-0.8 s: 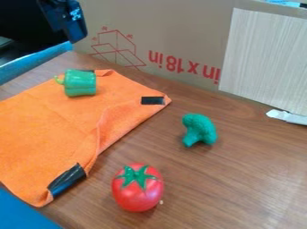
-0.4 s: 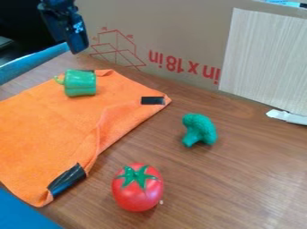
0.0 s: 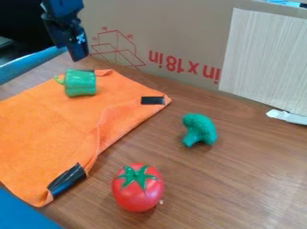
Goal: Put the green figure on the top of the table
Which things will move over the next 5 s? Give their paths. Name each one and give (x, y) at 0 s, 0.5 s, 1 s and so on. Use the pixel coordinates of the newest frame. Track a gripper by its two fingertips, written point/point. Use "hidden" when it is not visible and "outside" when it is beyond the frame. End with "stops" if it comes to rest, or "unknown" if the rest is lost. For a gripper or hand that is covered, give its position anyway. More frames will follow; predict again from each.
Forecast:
green toy bell pepper: (79, 83) (79, 83) (79, 83) (79, 83) (79, 83) (79, 83) (80, 83) (85, 83) (107, 80) (142, 96) (173, 114)
black robot gripper: (81, 58)/(62, 47) (77, 64)/(61, 50) (72, 72)/(62, 56) (72, 74)/(63, 58) (71, 76)/(64, 61) (77, 82)/(69, 67) (82, 88)/(74, 72) (86, 89)/(78, 74) (106, 87)/(98, 71) (142, 105)/(133, 86) (173, 125)/(163, 103)

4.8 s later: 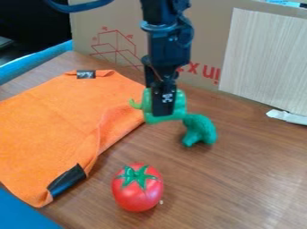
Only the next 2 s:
green toy bell pepper: (163, 106) (189, 128) (214, 150) (220, 157) (222, 162)
black robot gripper: (163, 115)/(153, 94) (189, 139)/(179, 116) (216, 164)/(205, 137) (221, 167)/(206, 140) (218, 163)/(201, 134)

